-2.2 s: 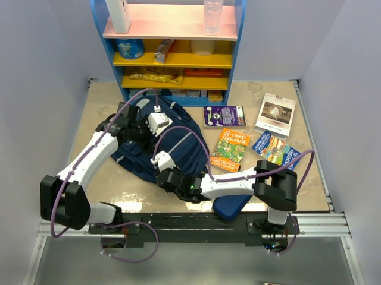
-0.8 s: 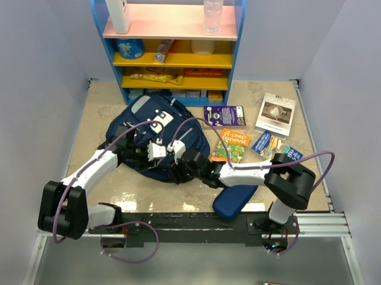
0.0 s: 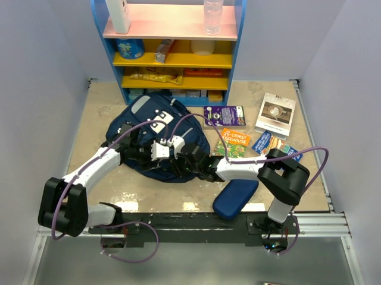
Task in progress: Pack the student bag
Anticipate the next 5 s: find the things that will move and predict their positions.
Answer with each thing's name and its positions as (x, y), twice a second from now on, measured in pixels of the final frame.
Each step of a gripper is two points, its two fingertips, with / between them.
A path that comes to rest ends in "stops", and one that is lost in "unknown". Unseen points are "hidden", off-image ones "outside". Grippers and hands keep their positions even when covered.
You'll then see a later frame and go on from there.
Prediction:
navy blue backpack: (158, 137) (159, 136) (161, 136) (163, 137) (163, 138) (163, 138) (160, 139) (158, 143) (153, 140) (150, 140) (149, 141)
robot's left gripper: (159, 153)/(159, 167) (161, 157)/(161, 163) (161, 157)/(161, 162) (160, 154)/(161, 166) (171, 163)/(170, 165) (172, 163)/(172, 163) (167, 165)/(167, 165) (158, 172)/(158, 172) (155, 159)/(155, 159) (155, 162)/(155, 162) (154, 163)/(154, 163)
robot's right gripper: (169, 171)/(173, 167) (171, 170)/(171, 170) (177, 166)/(177, 166) (183, 165)/(183, 165) (183, 168)/(183, 168) (188, 166)/(188, 166) (199, 156)/(199, 156) (200, 145)/(202, 144) (189, 162)/(193, 155) (183, 161)/(186, 152) (177, 160)/(179, 151)

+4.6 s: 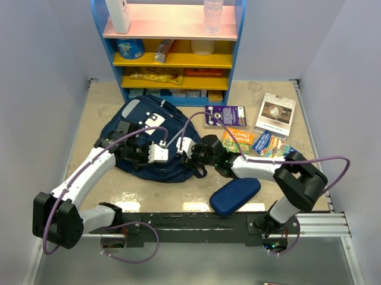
robot's left gripper: (155, 162)/(155, 162) (154, 163)/(154, 163) (154, 163)/(154, 163) (154, 163)/(154, 163) (154, 163)/(154, 163) (156, 162)/(156, 162) (154, 166)/(154, 166) (144, 155)/(144, 169) (177, 147)/(179, 168) (166, 153)/(170, 165) (169, 163)/(169, 163)
robot's right gripper: (183, 161)/(186, 152) (177, 159)/(179, 151) (178, 159)/(179, 152) (178, 157)/(180, 151) (176, 155)/(176, 155) (184, 151)/(184, 151) (192, 140)/(192, 140) (197, 147)/(197, 147) (185, 162)/(185, 162) (183, 165)/(183, 165) (186, 162)/(186, 162)

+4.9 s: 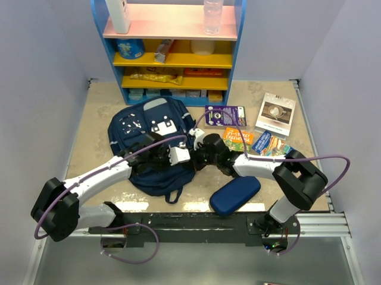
navy blue backpack: (153, 145) (155, 147) (155, 148) (156, 154) (156, 154) (156, 154) (156, 153) (163, 151) (167, 150) stops
robot's left gripper: (169, 163)/(169, 163) (167, 166)/(167, 166) (164, 170)/(164, 170) (158, 180)/(158, 180) (159, 179)/(159, 180) (159, 179)/(159, 179) (159, 179)/(159, 179) (162, 175)/(162, 176) (160, 164)/(160, 165) stops
robot's right gripper: (184, 164)/(184, 164) (191, 160)/(191, 160) (190, 155)/(190, 155) (197, 128)/(202, 126) (183, 142)/(189, 140) (184, 143)/(190, 141) (184, 142)/(184, 142) (190, 142)/(190, 142) (196, 147)/(196, 147) (197, 154)/(197, 154) (195, 157)/(197, 157)

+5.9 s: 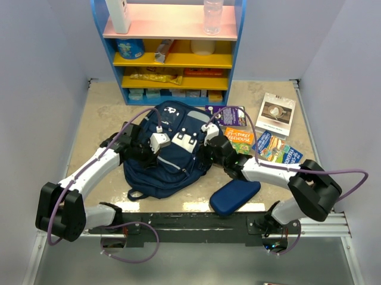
robot's left gripper: (158, 164)/(158, 164) (163, 157)/(163, 157) (161, 157)/(161, 158) (160, 159)/(160, 159) (159, 160)/(160, 160) (159, 161)/(159, 161) (159, 161)/(159, 161) (161, 159)/(161, 159) (163, 153)/(163, 153) (160, 152)/(160, 152) (158, 152)/(158, 152)
robot's right gripper: (195, 155)/(196, 155) (190, 159)/(192, 158) (199, 146)/(206, 143) (197, 149)/(203, 147) (193, 148)/(200, 145) (192, 144)/(198, 142) (194, 143)/(195, 143) (199, 146)/(199, 146) (193, 155)/(193, 155) (164, 164)/(164, 164) (153, 167)/(153, 167)

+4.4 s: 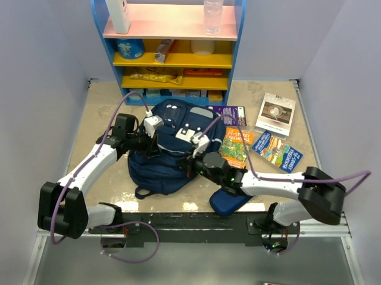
navy blue backpack: (173, 147) (171, 146) (166, 147) (155, 153) (153, 150) (158, 145) (165, 140) (167, 138) (163, 137) stops
robot's left gripper: (161, 152)/(161, 152) (159, 153)/(159, 153) (159, 147)/(159, 147) (151, 159)/(151, 159) (175, 157)/(175, 157) (179, 147)/(179, 148) (182, 144)/(182, 145) (179, 135)/(179, 135) (172, 130)/(172, 130) stops
robot's right gripper: (176, 162)/(176, 162) (155, 167)/(155, 167) (164, 162)/(164, 162) (166, 167)/(166, 167) (185, 151)/(185, 151) (172, 160)/(172, 160) (152, 171)/(152, 171) (140, 173)/(149, 164) (197, 167)/(215, 168) (231, 194)/(251, 204) (230, 192)/(247, 206)

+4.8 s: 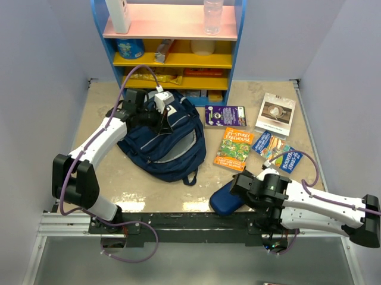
navy blue backpack: (163, 137) (163, 137) (162, 138) (162, 138) (162, 139) (165, 144) (163, 145) (165, 148) (174, 148) (175, 139) (170, 135)
blue pencil case: (234, 194) (231, 192) (230, 189) (217, 176) (203, 154) (192, 143) (182, 138) hidden hidden hidden hidden
robot's left gripper: (172, 131)/(172, 131) (172, 132)/(172, 132) (171, 132)/(171, 133) (170, 132)/(170, 133) (169, 131)/(170, 131) (169, 130)/(169, 131) (170, 134)/(170, 134) (167, 137)/(167, 137) (179, 136)/(179, 136) (178, 130)/(178, 130) (158, 131)/(158, 131)
robot's right gripper: (233, 193)/(251, 206) (223, 192)/(239, 206) (221, 187)/(234, 199) (220, 183)/(224, 186) (195, 152)/(201, 156) (185, 144)/(191, 149) (167, 135)/(173, 139) (158, 144)/(174, 150) (177, 155)/(196, 154) (176, 157)/(193, 153) (164, 182)/(183, 175)

